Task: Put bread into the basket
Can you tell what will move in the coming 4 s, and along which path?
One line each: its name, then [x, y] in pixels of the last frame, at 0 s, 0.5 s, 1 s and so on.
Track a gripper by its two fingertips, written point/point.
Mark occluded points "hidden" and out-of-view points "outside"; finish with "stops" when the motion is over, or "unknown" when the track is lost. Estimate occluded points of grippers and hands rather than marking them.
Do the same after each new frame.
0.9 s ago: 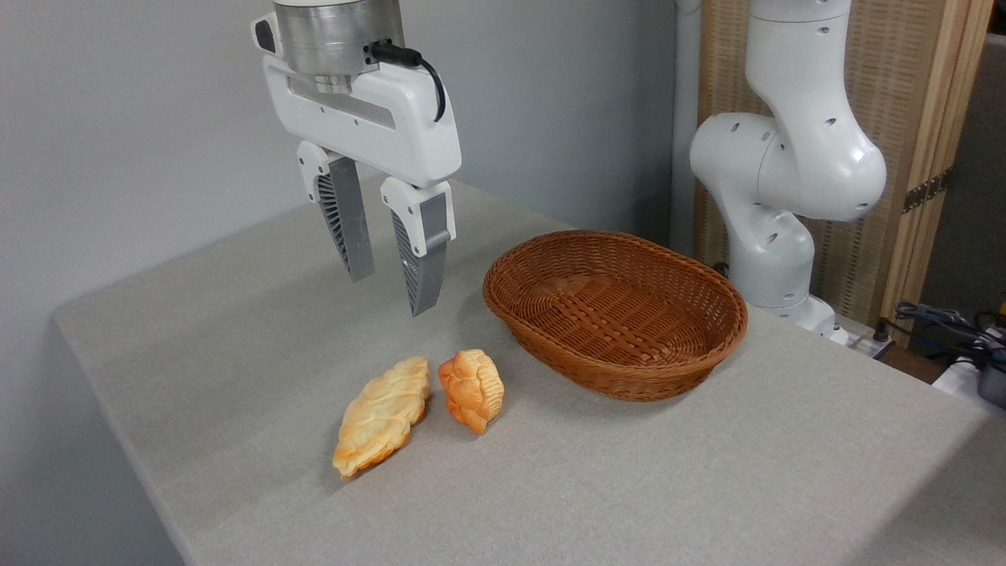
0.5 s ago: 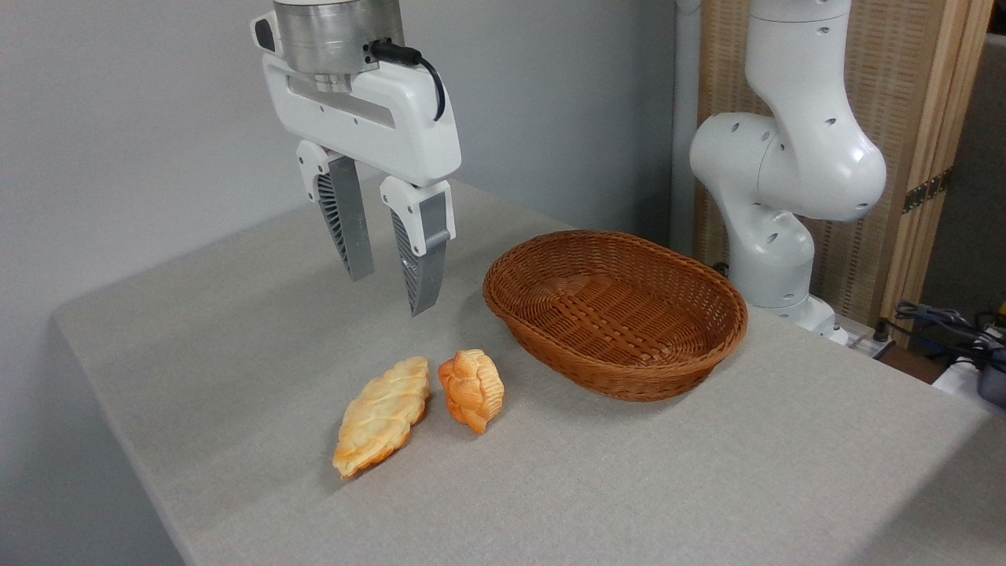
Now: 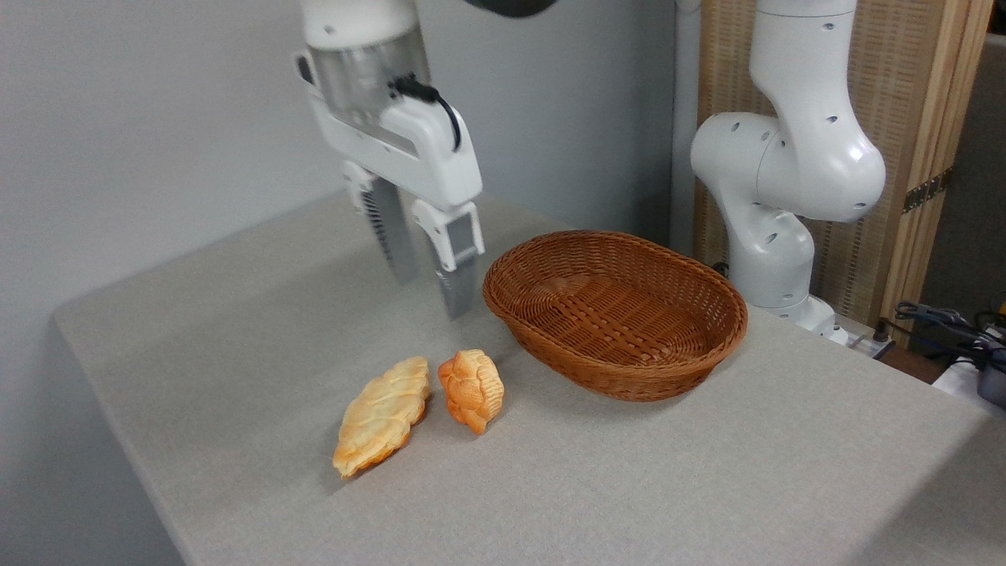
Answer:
small orange bread bun: [472, 390] [472, 390] [467, 393] [466, 392] [466, 390] [497, 293] [538, 237] [570, 255] [590, 264]
robot gripper: [409, 281]/[461, 314] [448, 325]/[494, 360] [451, 362]/[489, 392] [457, 367]/[486, 388] [463, 372]/[484, 385] [495, 273]/[513, 285] [535, 218]/[549, 228] [534, 230]/[544, 246] [444, 226]/[475, 259]

